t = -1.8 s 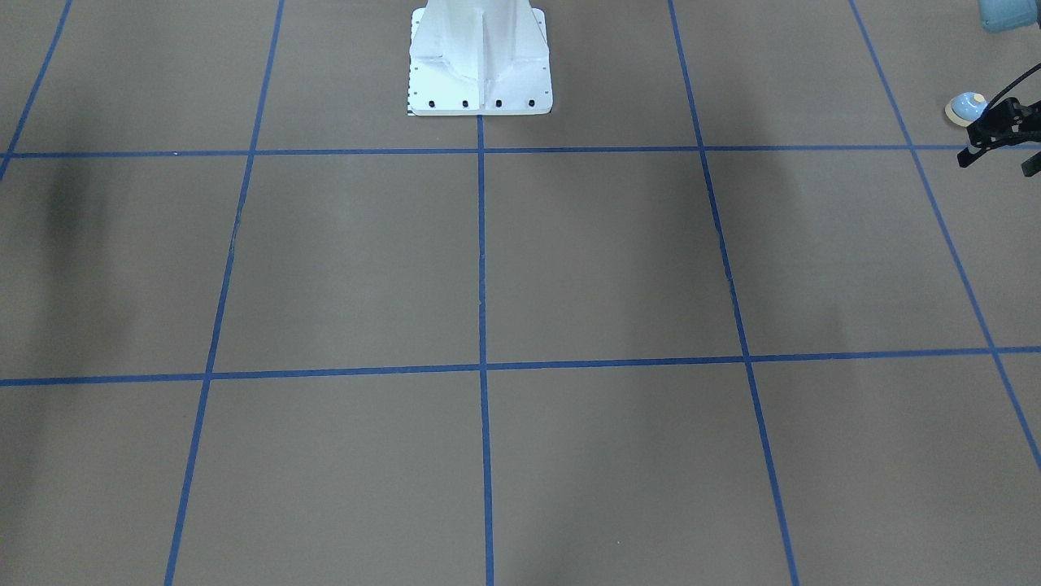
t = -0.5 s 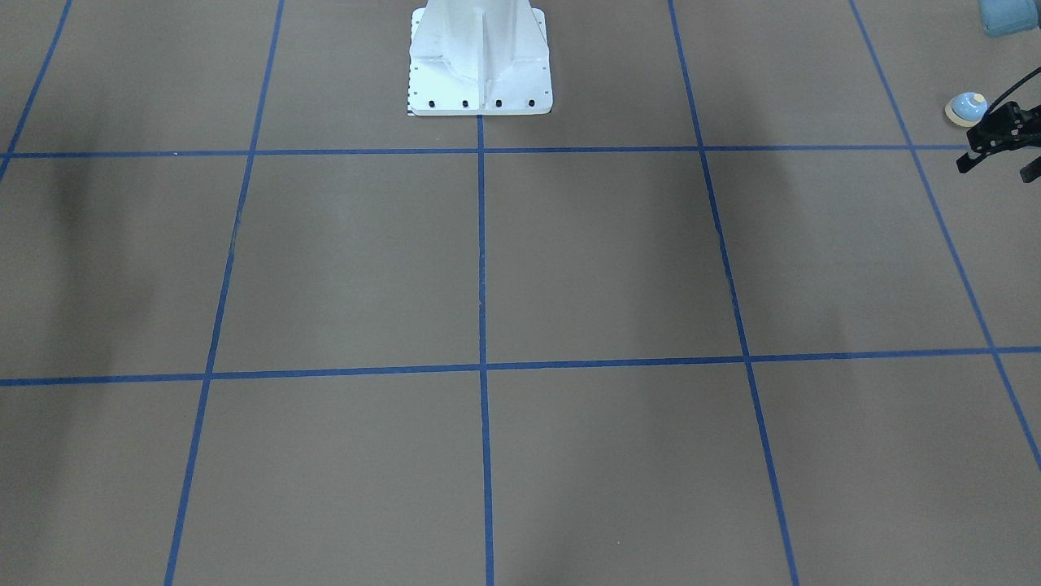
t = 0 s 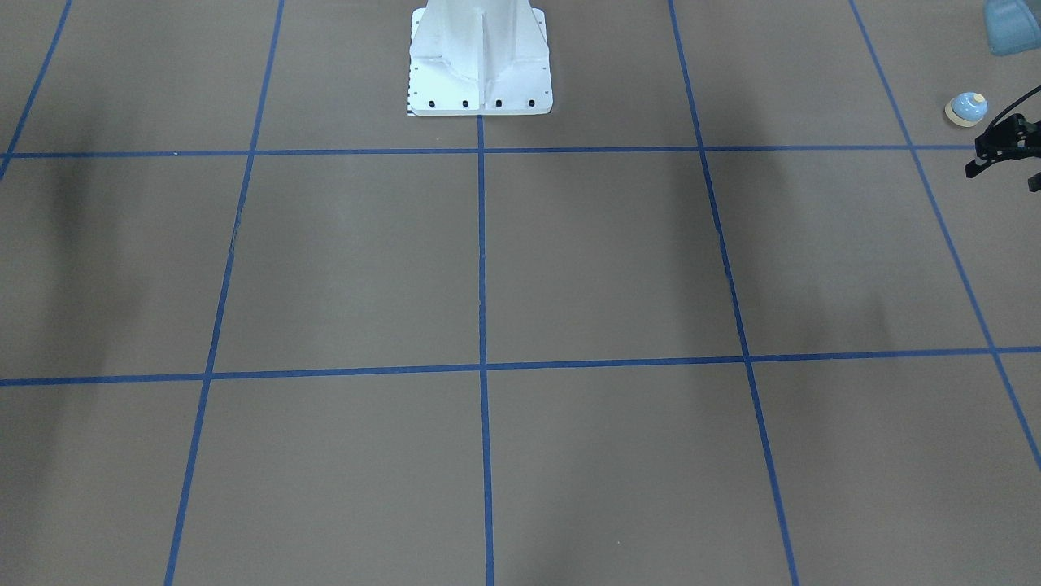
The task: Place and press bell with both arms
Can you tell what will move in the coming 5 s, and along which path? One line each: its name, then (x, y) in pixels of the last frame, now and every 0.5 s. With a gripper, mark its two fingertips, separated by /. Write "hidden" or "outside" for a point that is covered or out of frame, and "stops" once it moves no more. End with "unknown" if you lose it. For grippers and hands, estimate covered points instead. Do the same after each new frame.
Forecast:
light blue bell: (966, 109) (966, 109) (966, 109) (966, 109) (966, 109) (966, 109) (966, 109) (964, 110) (945, 117) (927, 124) (892, 141)
robot's left gripper: (1027, 187)/(970, 175) (1028, 164)/(977, 151) (1024, 135)/(979, 131) (1012, 111)/(971, 113) (1000, 108)/(957, 110) (993, 111)/(950, 112) (991, 111)/(948, 111) (988, 111)/(949, 111) (978, 110)/(949, 110) (953, 117)/(926, 115) (903, 147)/(877, 145)
robot's right gripper: outside outside outside outside (8, 215)/outside (15, 207)/outside (21, 204)/outside (25, 203)/outside (29, 201)/outside (36, 199)/outside (40, 199)/outside

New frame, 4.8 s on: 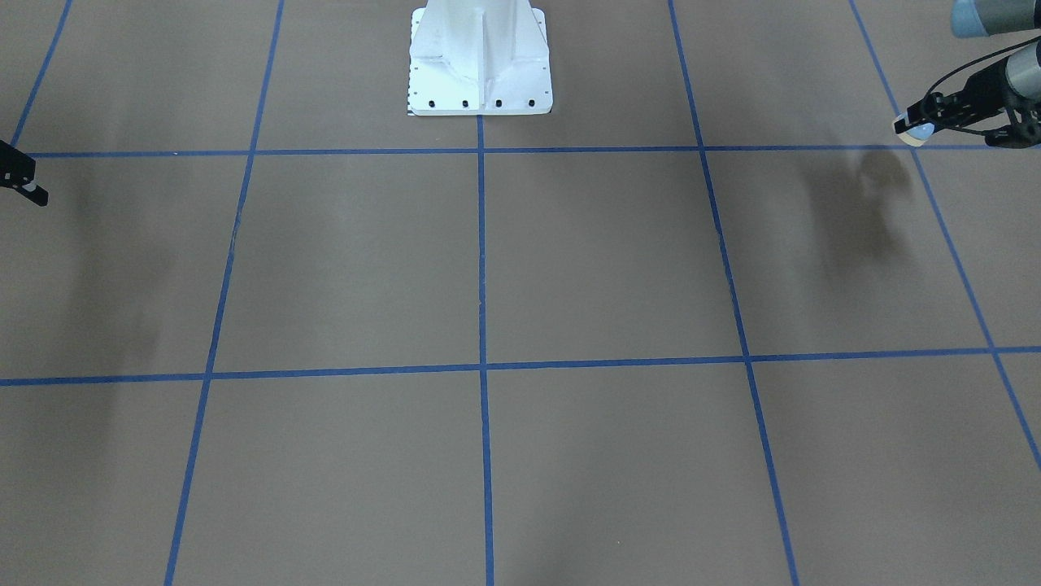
light blue bell: (916, 129) (853, 162) (781, 194) (590, 226) (536, 244) (486, 261) (475, 265) stops
robot's left gripper: (927, 131)/(901, 129) (854, 178)/(828, 177) (735, 206)/(707, 209) (602, 217)/(566, 224) (502, 242)/(464, 253) (492, 253)/(456, 264) (497, 256)/(460, 267) (498, 258)/(462, 269) (497, 257)/(461, 268) (501, 257)/(457, 270) (516, 259)/(470, 271)
robot's right gripper: (38, 199)/outside (41, 200)/outside (43, 203)/outside (50, 211)/outside (56, 221)/outside (62, 223)/outside (69, 226)/(6, 244) (71, 227)/(8, 245) (72, 227)/(9, 245) (85, 232)/(22, 249) (156, 255)/(92, 268)

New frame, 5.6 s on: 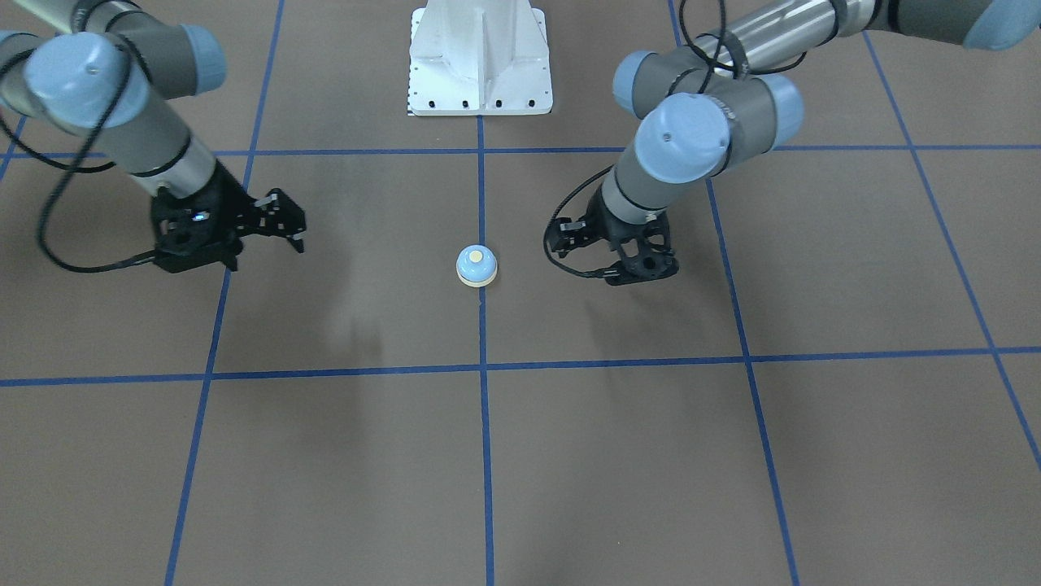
robot's left gripper: (649, 245)/(603, 249) (727, 240)/(682, 241) (743, 240)/(698, 241) (744, 240)/(699, 241) (745, 239)/(700, 240) (746, 238)/(700, 240) (749, 237)/(703, 238) (807, 223)/(759, 218) (941, 215)/(886, 201) (1037, 196)/(977, 183) outside/(1002, 177)
robot's right gripper: (357, 242)/(297, 256) (466, 246)/(418, 249) (476, 256)/(469, 256) (475, 259)/(475, 259) (474, 260)/(474, 260) (470, 260)/(470, 260) (389, 248)/(389, 248) (227, 249)/(227, 249) (10, 228)/outside outside outside

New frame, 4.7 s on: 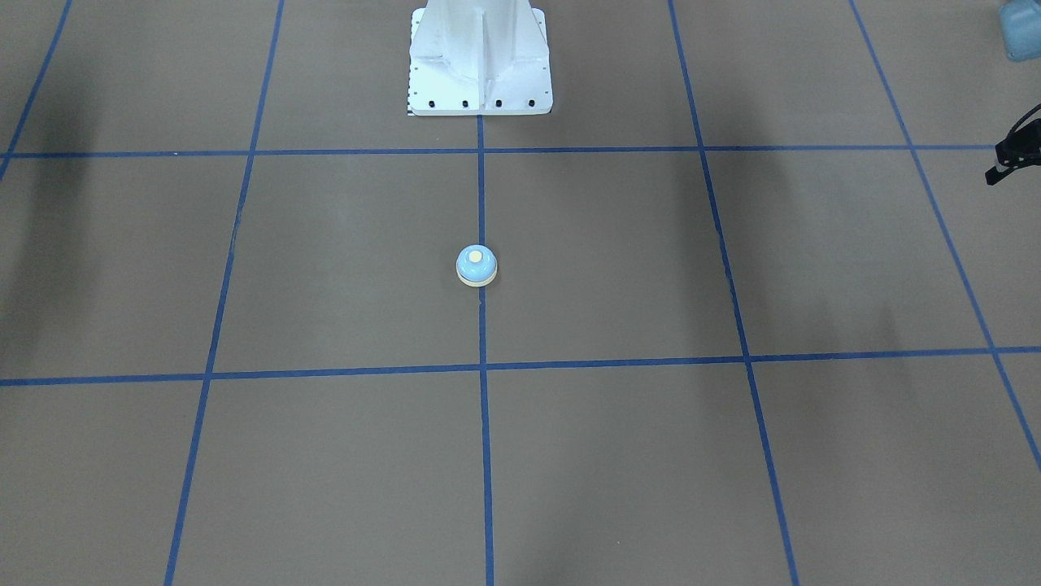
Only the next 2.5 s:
robot's left gripper: outside/(990, 182) outside/(1004, 176) outside/(1007, 168) outside/(1006, 147) stops

